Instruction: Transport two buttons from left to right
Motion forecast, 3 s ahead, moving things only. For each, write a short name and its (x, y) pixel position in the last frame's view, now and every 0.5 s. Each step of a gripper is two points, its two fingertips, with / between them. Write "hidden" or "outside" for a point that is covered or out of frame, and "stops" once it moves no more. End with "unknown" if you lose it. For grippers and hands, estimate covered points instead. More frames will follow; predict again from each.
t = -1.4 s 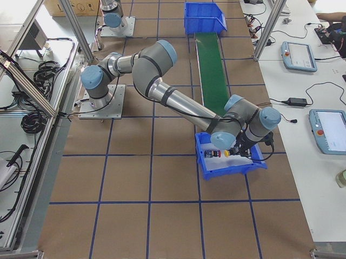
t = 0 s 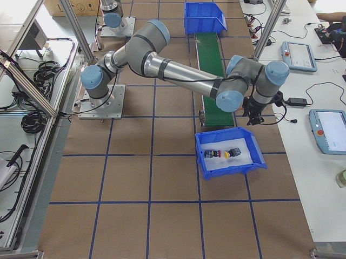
black two-finger gripper: (244, 117)/(249, 125) (242, 72)/(246, 79) (220, 50)/(223, 57) (202, 36)/(204, 42) (196, 36)/(197, 41) (190, 35)/(191, 41) (186, 35)/(186, 40)

